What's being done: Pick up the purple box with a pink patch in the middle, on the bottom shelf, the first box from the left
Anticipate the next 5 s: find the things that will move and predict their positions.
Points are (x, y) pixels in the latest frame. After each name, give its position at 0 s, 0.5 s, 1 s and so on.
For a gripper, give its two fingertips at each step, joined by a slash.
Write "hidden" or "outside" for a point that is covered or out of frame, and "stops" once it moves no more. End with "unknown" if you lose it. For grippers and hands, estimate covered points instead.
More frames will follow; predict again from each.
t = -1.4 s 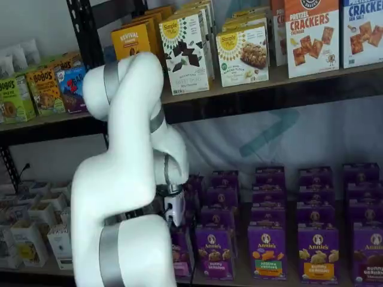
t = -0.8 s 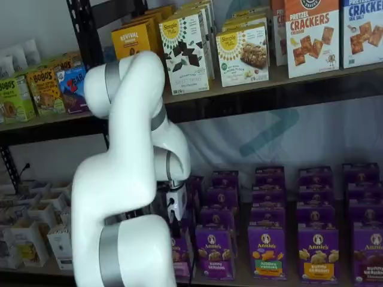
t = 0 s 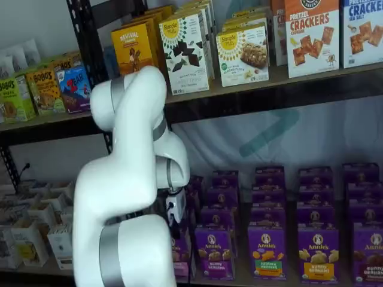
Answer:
gripper: (177, 237)/(183, 218) (177, 242)/(183, 223) (177, 246)/(183, 228) (178, 248)/(184, 230) (179, 249)/(184, 231) (179, 248)/(184, 234) (179, 249)/(183, 236) (179, 248)/(182, 239) (180, 248)/(182, 242) stops

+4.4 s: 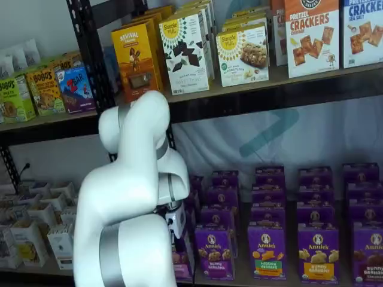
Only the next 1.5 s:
gripper: (180, 248)/(182, 241) (179, 248)/(181, 242) (176, 248)/(178, 241) (174, 243)/(176, 236)

